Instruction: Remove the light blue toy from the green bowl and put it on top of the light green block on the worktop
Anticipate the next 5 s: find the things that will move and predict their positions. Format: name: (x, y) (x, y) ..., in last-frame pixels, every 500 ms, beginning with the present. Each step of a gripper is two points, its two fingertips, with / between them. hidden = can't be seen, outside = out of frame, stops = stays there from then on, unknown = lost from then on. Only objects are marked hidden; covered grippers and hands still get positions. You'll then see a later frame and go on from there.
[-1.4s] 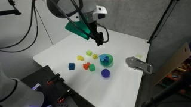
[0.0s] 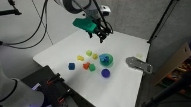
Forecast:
light blue toy: (104, 58) (104, 58) (104, 58) (104, 58) (104, 58) (104, 58) (104, 58) (104, 58) (104, 58) (104, 57) (101, 53)
gripper: (101, 43)/(91, 38) (102, 45)/(94, 41) (102, 49)/(95, 46) (104, 53)/(97, 49) (104, 56)/(99, 52) (107, 58)/(101, 54) (107, 59)/(103, 54) (106, 58)/(102, 53) (105, 59)/(102, 55) (105, 57)/(104, 55) (105, 51)/(104, 50)

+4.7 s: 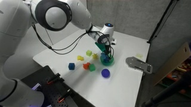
light blue toy: (104, 56) (98, 51) (92, 45) (87, 49) (88, 51) (88, 51) (90, 50) (92, 49) stops
gripper: (106, 55)/(105, 53) (102, 48)/(101, 47) (93, 45)/(92, 44) (88, 49)/(87, 48) (90, 50)/(88, 49) (90, 49)/(88, 49) (91, 50)/(87, 48) (95, 48)/(89, 45) (96, 46)/(89, 43) (95, 42)/(87, 38) (95, 33)/(85, 29)

